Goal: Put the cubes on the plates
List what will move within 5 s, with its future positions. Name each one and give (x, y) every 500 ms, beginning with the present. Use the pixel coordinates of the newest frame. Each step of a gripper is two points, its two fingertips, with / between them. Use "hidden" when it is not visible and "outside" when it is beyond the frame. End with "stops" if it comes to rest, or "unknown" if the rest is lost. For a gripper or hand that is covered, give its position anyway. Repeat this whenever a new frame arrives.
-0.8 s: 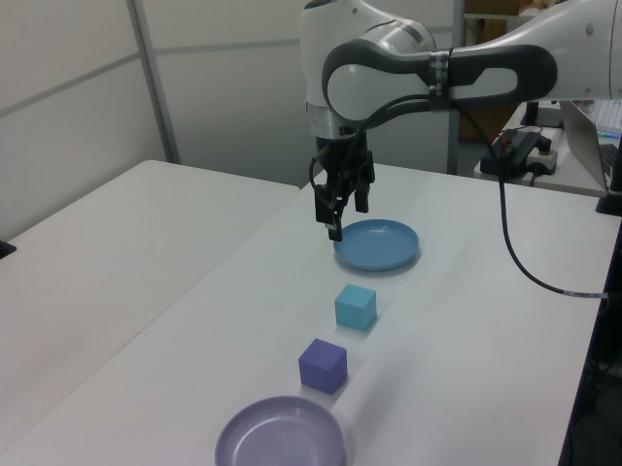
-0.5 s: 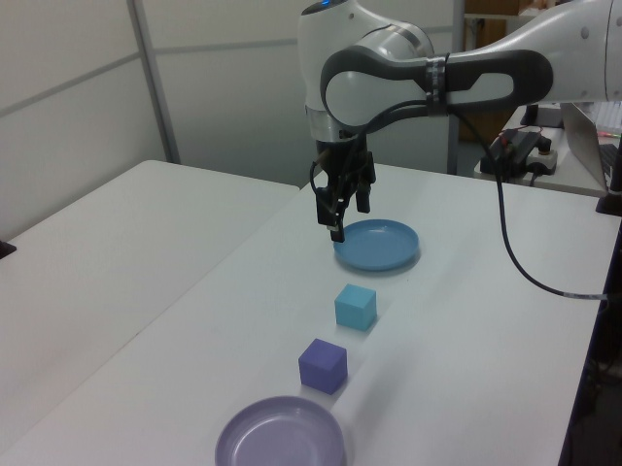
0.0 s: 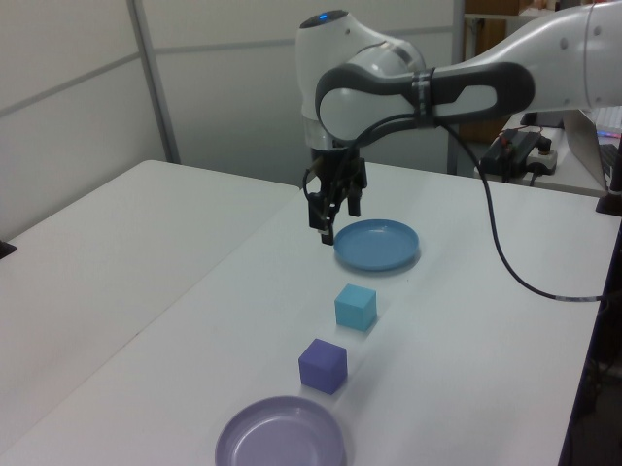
light blue cube: (356, 308) (356, 308) (356, 308) (357, 306) (359, 275) (381, 237) (374, 237) (364, 240) stops
gripper: (354, 216)/(330, 243) (340, 241)/(316, 266) (366, 284)/(347, 314) (375, 295)/(359, 321) (375, 273)/(361, 290) (394, 237)/(378, 248) (382, 222)/(365, 231) (386, 219)/(360, 232) (391, 219)/(363, 234) (365, 251)/(340, 272) (343, 325)/(323, 358)

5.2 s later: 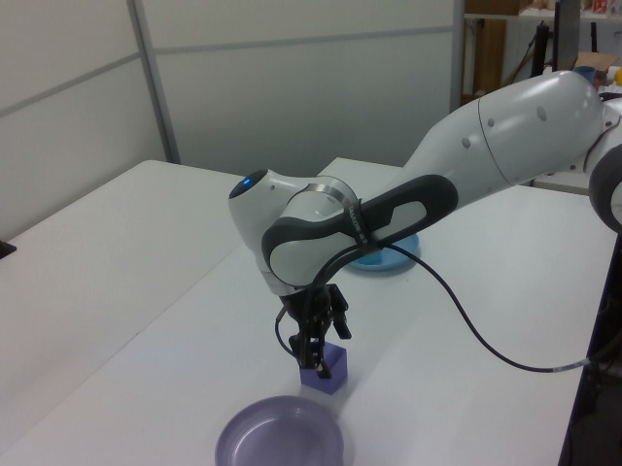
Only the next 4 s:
purple cube: (323, 366) (323, 366) (328, 360) (320, 362) (300, 416) (273, 439) (266, 442) stops
gripper: (346, 339)/(327, 375) (343, 342)/(324, 378) (342, 351)/(327, 379) (339, 347)/(327, 373) (313, 407)/(306, 440) (290, 416)/(281, 453) (316, 352)/(294, 397) (386, 195)/(354, 227) (371, 182)/(341, 205)

